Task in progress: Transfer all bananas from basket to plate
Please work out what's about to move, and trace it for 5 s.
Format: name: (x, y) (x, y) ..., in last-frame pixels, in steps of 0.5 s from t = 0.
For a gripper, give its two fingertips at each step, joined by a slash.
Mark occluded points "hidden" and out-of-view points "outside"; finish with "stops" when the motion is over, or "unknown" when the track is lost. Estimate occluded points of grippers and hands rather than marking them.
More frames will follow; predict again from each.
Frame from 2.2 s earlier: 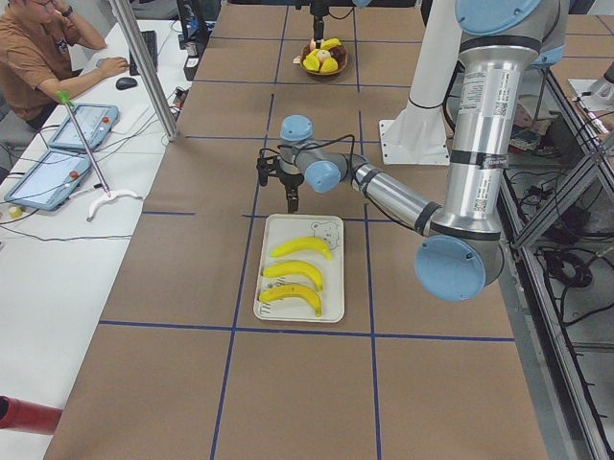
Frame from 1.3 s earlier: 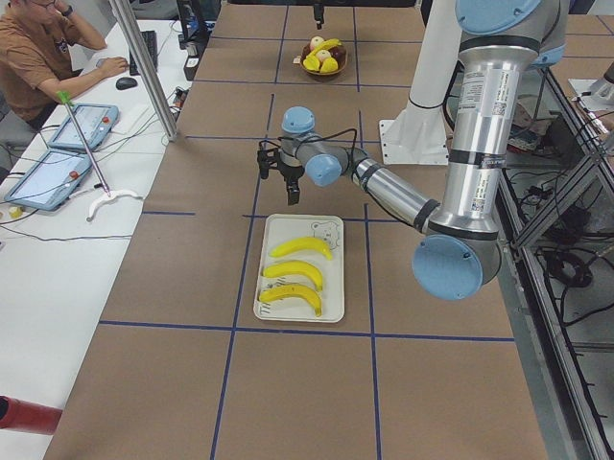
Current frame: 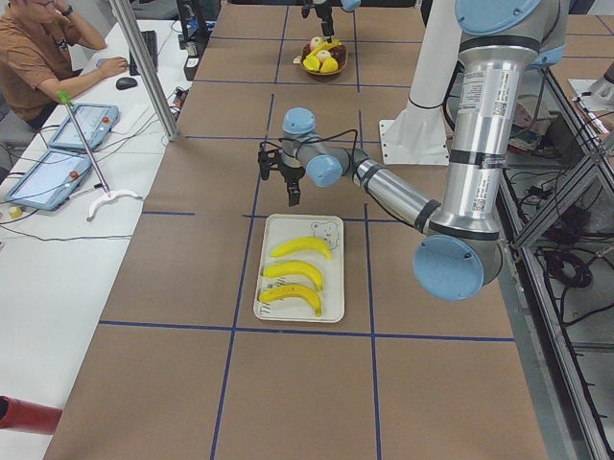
yellow banana: (324, 47) (324, 47) (322, 45) (317, 41) (308, 40) (296, 47) (285, 54) (291, 70) (299, 81) (309, 91) (310, 90)
robot's left gripper: (292, 205)/(288, 183) (292, 207)/(288, 185) (292, 208)/(289, 186) (293, 210)/(289, 188) (293, 210)/(289, 189) (291, 200)/(287, 178) (290, 166)/(283, 144) (294, 140)/(284, 118) (294, 115)/(282, 93) (295, 105)/(283, 83) (299, 103)/(287, 82)
robot's right gripper: (331, 42)/(333, 35) (332, 44)/(335, 36) (333, 46)/(335, 39) (331, 44)/(333, 40) (321, 29)/(322, 26) (304, 28)/(305, 25) (299, 57)/(300, 53) (305, 73)/(307, 68) (313, 86)/(315, 81) (318, 94)/(320, 89) (321, 95)/(323, 90)

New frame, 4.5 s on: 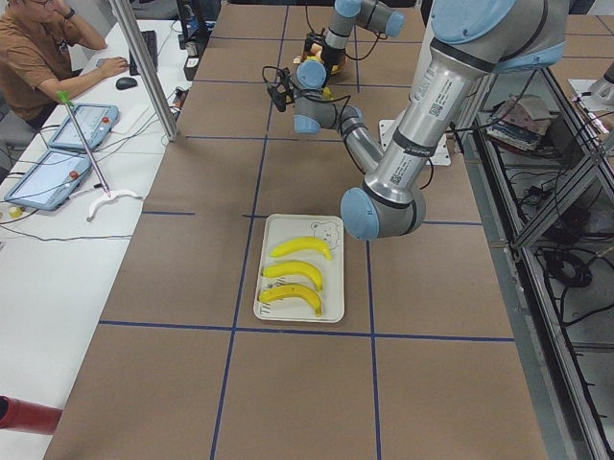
yellow banana: (309, 91) (310, 90) (310, 91) (308, 93) (306, 97) (298, 143) (290, 189) (292, 208) (296, 219) (296, 222) (296, 224)
robot's left gripper: (295, 105)/(283, 83) (299, 103)/(287, 82) (298, 99)/(291, 86) (297, 98)/(293, 90) (294, 103)/(289, 95) (282, 137)/(278, 130) (275, 189)/(272, 181) (279, 226)/(278, 218) (284, 222)/(281, 215) (289, 224)/(285, 215) (289, 223)/(283, 202)
robot's right gripper: (318, 94)/(320, 89) (321, 95)/(323, 90) (321, 95)/(323, 90) (321, 92)/(325, 82) (324, 81)/(326, 72) (315, 63)/(317, 55) (311, 60)/(312, 50) (310, 59)/(310, 50) stops

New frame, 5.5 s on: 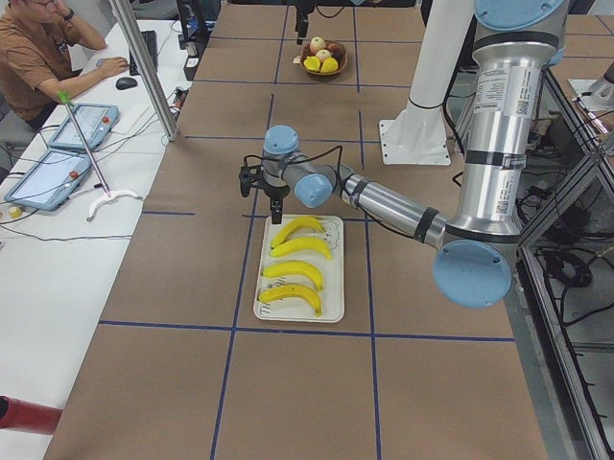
robot's left gripper: (276, 223)/(275, 199) (256, 262)/(264, 235) (261, 306)/(271, 274) (287, 327)/(291, 292) (287, 330)/(292, 294) (287, 329)/(291, 294) (287, 329)/(291, 294) (287, 330)/(291, 294) (285, 339)/(290, 303) stops
robot's right gripper: (299, 44)/(297, 32) (285, 14)/(281, 4) (290, 1)/outside (297, 1)/outside outside stops

